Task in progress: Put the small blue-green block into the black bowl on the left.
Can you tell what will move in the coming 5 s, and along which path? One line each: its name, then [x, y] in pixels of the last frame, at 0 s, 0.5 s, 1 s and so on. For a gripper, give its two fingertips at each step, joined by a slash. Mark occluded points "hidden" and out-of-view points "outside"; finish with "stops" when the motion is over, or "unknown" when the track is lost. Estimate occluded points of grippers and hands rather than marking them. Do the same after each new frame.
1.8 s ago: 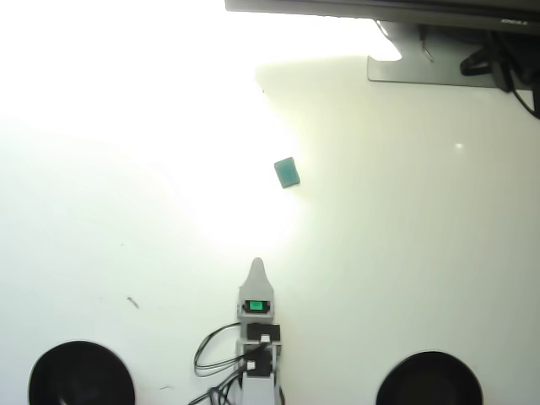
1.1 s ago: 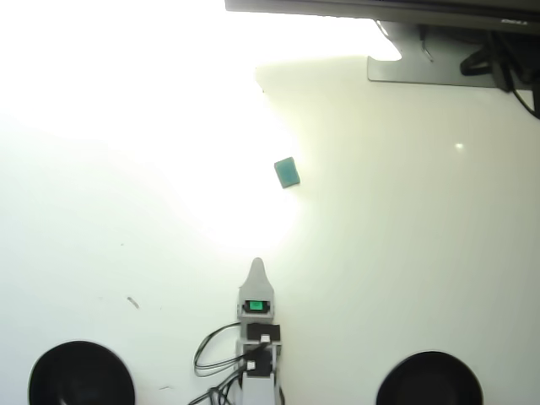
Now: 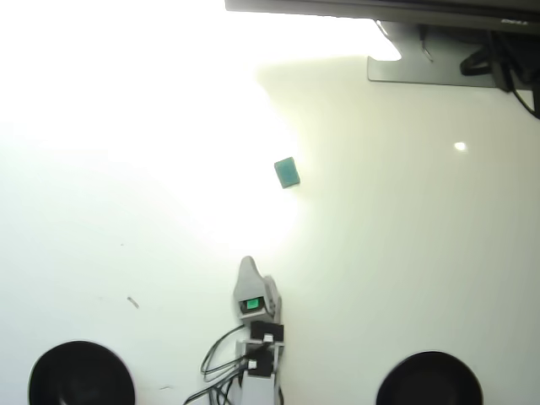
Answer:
small blue-green block: [287, 172] [287, 172] [287, 172] [287, 172] [295, 170] [298, 166] [262, 158] [187, 170] [114, 245] [68, 328] [69, 392]
gripper: [256, 251]/[261, 275] [266, 211]/[279, 231] [259, 172]/[281, 189] [267, 151]/[291, 167] [288, 150]/[307, 165] [293, 157]/[301, 163] [253, 150]/[261, 154] [179, 166]/[189, 167] [97, 240]/[106, 236] [54, 330]/[61, 321] [62, 402]/[66, 392]

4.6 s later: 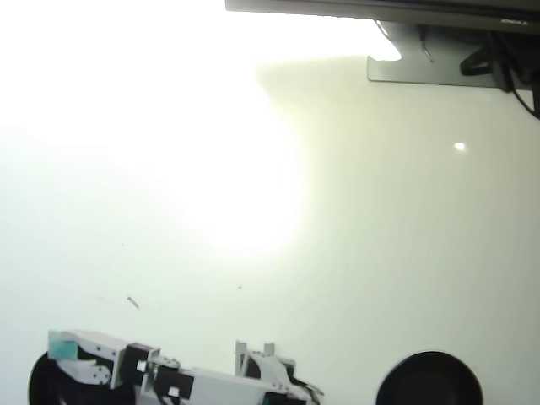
small blue-green block: [62, 346] [70, 403] [78, 397] [86, 390] [94, 384] stops
gripper: [53, 346]/[60, 337] outside/[66, 396] outside/[71, 392] [62, 394]/[74, 376] [90, 307]/[107, 299] [171, 243]/[184, 249] [227, 236]/[233, 249] [241, 241]/[245, 255] [246, 249]/[248, 265] [246, 249]/[248, 272] [247, 254]/[248, 279]

